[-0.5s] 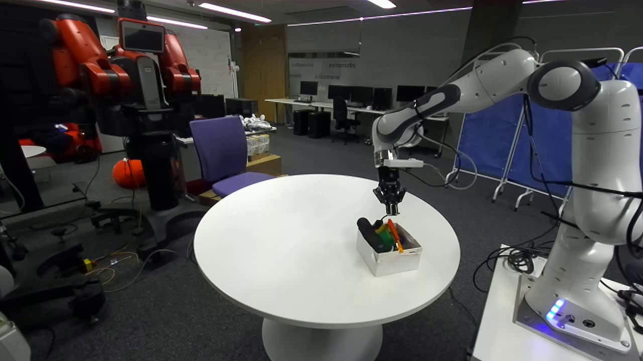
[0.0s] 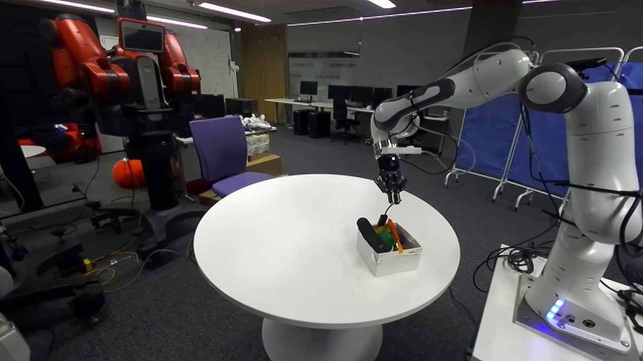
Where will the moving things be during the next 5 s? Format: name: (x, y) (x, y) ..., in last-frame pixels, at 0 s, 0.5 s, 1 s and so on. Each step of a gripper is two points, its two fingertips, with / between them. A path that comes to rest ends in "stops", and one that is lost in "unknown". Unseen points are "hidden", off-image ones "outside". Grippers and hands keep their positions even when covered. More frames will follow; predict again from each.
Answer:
black plug with short cable: (385, 216) (382, 216) (379, 216) (376, 216) (377, 220) (378, 224) (378, 228) stops
gripper: (398, 205)/(394, 205) (390, 205)/(386, 205) (383, 205)/(379, 205) (383, 205)/(378, 205) (384, 209)/(379, 209) (383, 213)/(378, 213) (386, 213)/(372, 215) (389, 208)/(366, 211) (386, 201)/(364, 201) (388, 192)/(365, 187) (389, 191)/(367, 186)

